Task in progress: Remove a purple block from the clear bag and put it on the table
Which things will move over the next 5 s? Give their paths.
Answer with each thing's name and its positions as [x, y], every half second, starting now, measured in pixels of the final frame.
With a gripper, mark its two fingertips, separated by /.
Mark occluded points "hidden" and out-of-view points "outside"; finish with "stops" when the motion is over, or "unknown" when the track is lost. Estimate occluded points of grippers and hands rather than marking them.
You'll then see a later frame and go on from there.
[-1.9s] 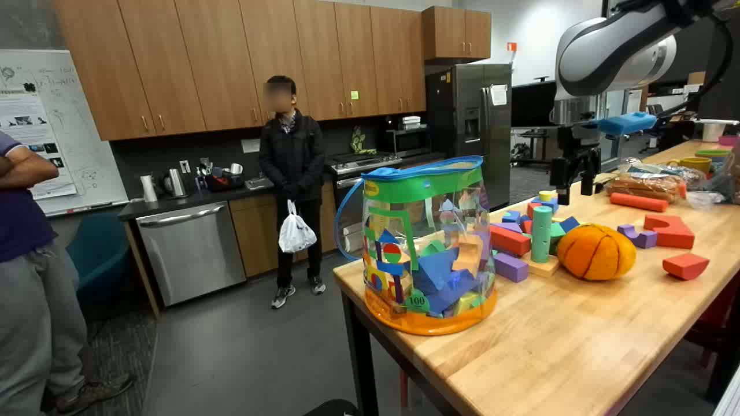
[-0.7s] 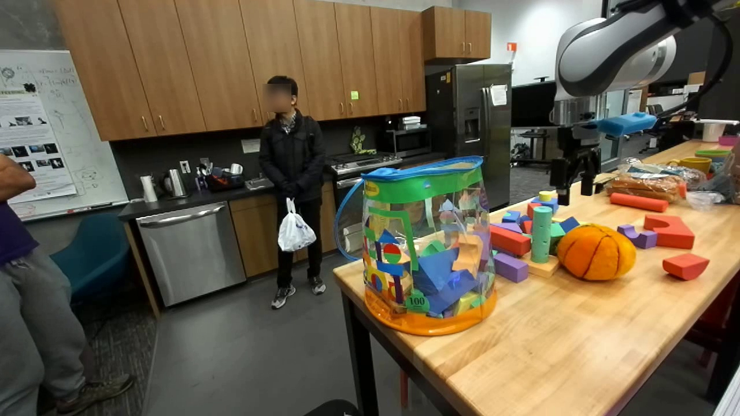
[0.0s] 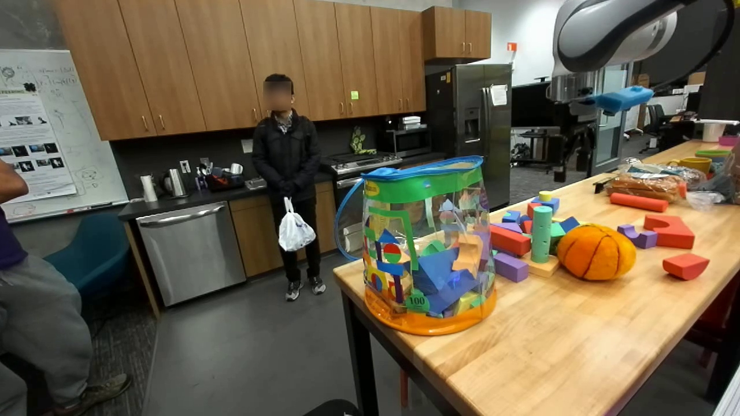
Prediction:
gripper: [581, 173]/[561, 184] [568, 111]/[548, 124] [537, 74]/[519, 92] [490, 69]/[477, 91] [445, 99]/[434, 123] [440, 130]/[431, 154] [439, 128]/[431, 151] [414, 118]/[409, 143] [413, 150]/[413, 174] [416, 171]/[418, 193] [411, 189]/[416, 209]

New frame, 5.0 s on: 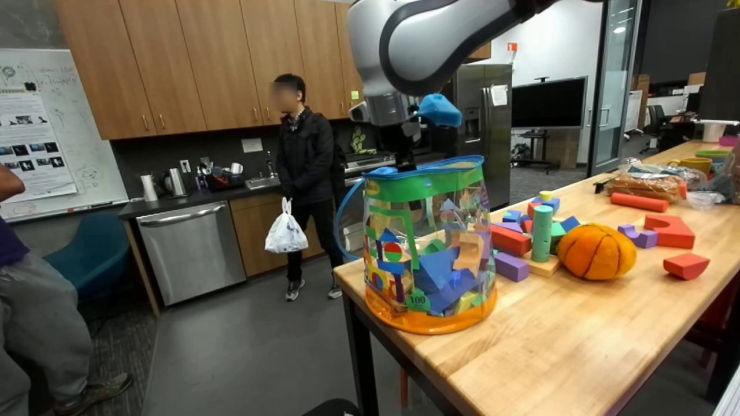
gripper: [411, 189]/[416, 209] [414, 172]/[413, 195] [417, 171]/[414, 195] [417, 176]/[413, 200] [417, 204]/[413, 228] [418, 231]/[416, 253] [431, 235]/[427, 254] [415, 237]/[405, 254] [412, 236]/[401, 254] [414, 237]/[403, 255] [411, 247]/[401, 265]

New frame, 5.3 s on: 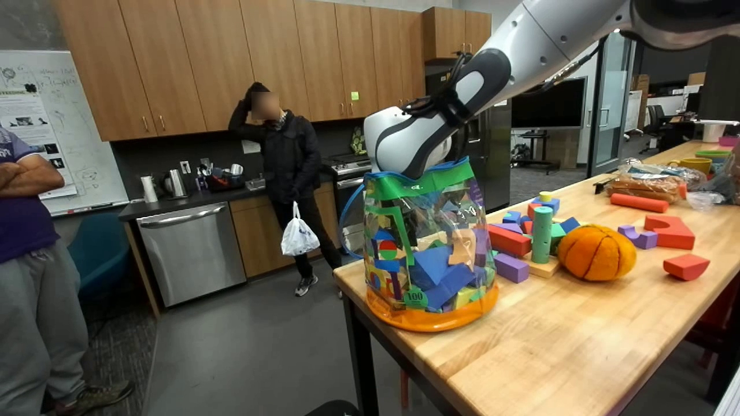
clear plastic toy bag: [428, 246] [427, 244] [426, 241] [425, 239] [425, 239] [425, 239] [425, 239] [425, 239] [420, 240] [413, 241] [410, 242]
gripper: [413, 247]/[402, 265] [411, 254]/[401, 269] [406, 258]/[402, 263] [404, 244]/[403, 244] [403, 226]/[403, 226] [406, 224]/[403, 230] [408, 225]/[402, 235] [412, 234]/[401, 254] [407, 246]/[397, 265] [392, 258]/[383, 274] [391, 258]/[382, 275]

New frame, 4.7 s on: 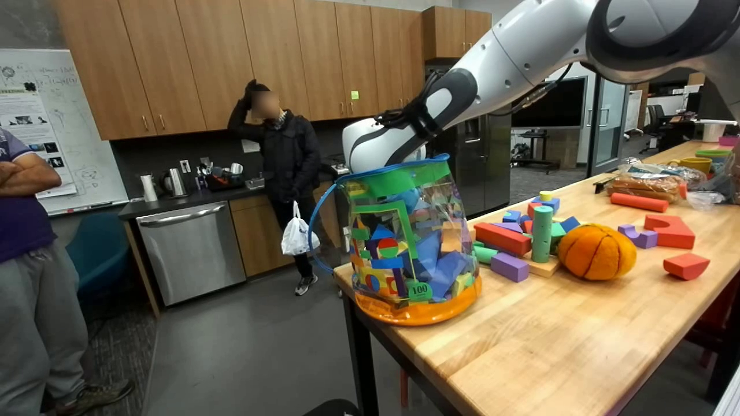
purple foam block: hidden hidden hidden hidden hidden hidden [390, 228] [389, 203] [393, 164] [406, 145] [431, 142]
gripper: [391, 258]/[382, 275] [389, 258]/[381, 274] [386, 256]/[378, 273] [384, 259]/[380, 271] [382, 259]/[379, 266] [381, 251]/[379, 257] [386, 233]/[383, 239] [390, 198]/[386, 205] [397, 161]/[392, 168] [410, 136]/[404, 143] [436, 134]/[429, 140]

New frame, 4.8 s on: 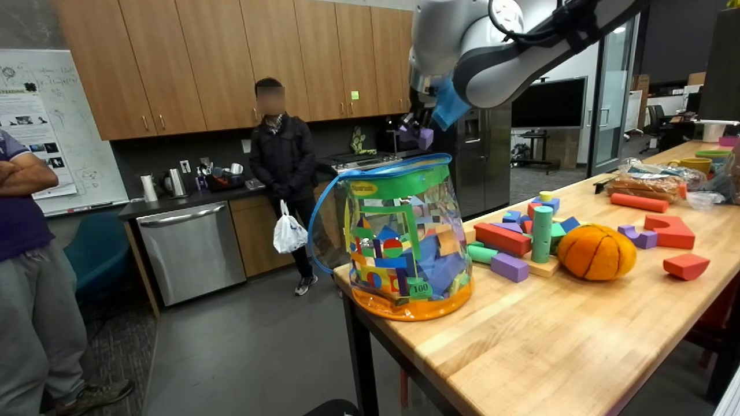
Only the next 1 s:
purple foam block: [416, 136] [453, 151] [479, 170]
gripper: [423, 131]/[416, 136] [458, 146]/[451, 151] [489, 166]/[482, 170]

